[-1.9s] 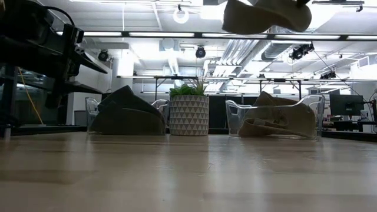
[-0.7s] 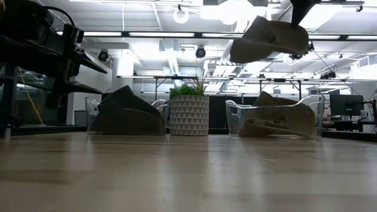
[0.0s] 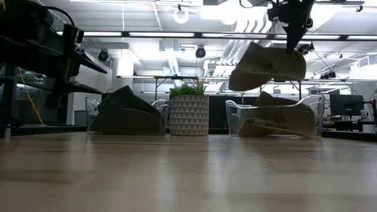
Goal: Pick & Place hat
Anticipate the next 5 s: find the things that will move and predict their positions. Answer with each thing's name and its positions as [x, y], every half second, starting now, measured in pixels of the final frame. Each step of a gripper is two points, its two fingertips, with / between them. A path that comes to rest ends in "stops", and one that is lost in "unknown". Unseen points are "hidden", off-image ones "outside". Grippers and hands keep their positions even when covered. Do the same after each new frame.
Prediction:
beige folded fabric hat: [267, 65] [269, 76] [274, 90] [276, 100] [278, 108] [277, 109] [276, 109] [276, 109] [276, 109] [277, 111] [279, 112]
robot's right gripper: [288, 52]/[288, 52] [290, 62]/[290, 62] [296, 73]/[296, 73] [296, 86]/[296, 86] [301, 96]/[301, 96] [298, 100]/[299, 100] [296, 101]/[298, 100] [285, 88]/[289, 87] [273, 84]/[274, 84] [280, 103]/[280, 103] [288, 114]/[288, 114]

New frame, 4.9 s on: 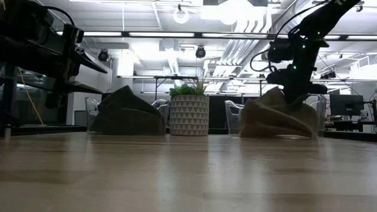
robot's right gripper: [288, 114]/[288, 114] [281, 101]/[281, 101] [277, 72]/[277, 72] [273, 19]/[273, 19] [263, 31]/[263, 31] [281, 11]/[281, 11] [293, 28]/[293, 28] [295, 32]/[295, 32] [297, 45]/[297, 45] [297, 53]/[297, 53] [297, 53]/[297, 54]

